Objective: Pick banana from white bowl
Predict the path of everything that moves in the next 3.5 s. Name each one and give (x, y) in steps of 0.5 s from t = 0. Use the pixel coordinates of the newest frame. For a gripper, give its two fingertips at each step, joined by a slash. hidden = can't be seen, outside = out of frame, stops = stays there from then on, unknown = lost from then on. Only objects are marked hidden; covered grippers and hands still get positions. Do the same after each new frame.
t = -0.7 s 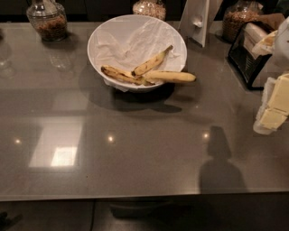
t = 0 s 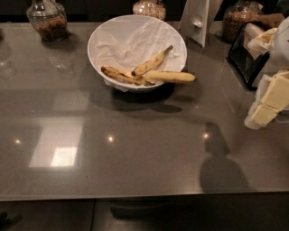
robot gripper: (249, 125)/(248, 46) (220, 109)/(223, 36) (196, 100)/(199, 31) (182, 93)/(181, 41) (173, 88)/(170, 54) (171, 90)/(168, 60) (169, 87)/(168, 69) (170, 82)/(169, 65)

